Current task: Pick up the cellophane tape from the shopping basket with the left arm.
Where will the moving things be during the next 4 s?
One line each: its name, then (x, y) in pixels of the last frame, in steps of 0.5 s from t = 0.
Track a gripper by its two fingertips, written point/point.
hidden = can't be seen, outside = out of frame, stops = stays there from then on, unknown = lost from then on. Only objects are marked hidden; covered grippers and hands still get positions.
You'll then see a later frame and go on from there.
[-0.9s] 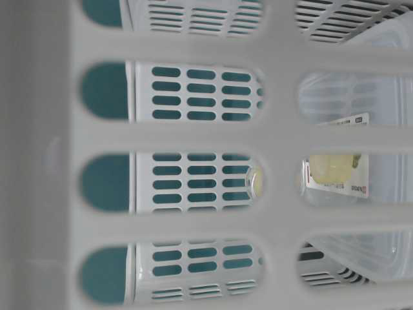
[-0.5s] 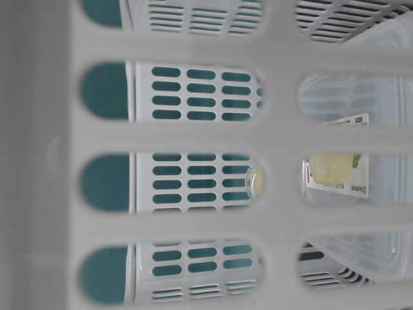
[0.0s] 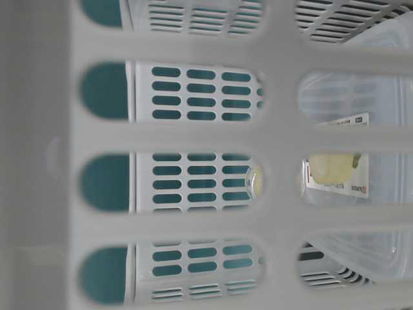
yellow cellophane tape roll: (331, 160) (331, 160) (331, 160) (331, 160) (334, 160) (138, 142) hidden hidden hidden
black robot gripper: outside outside outside (352, 160)/(338, 146) (361, 156)/(352, 149) (149, 148)/(142, 138) outside outside outside

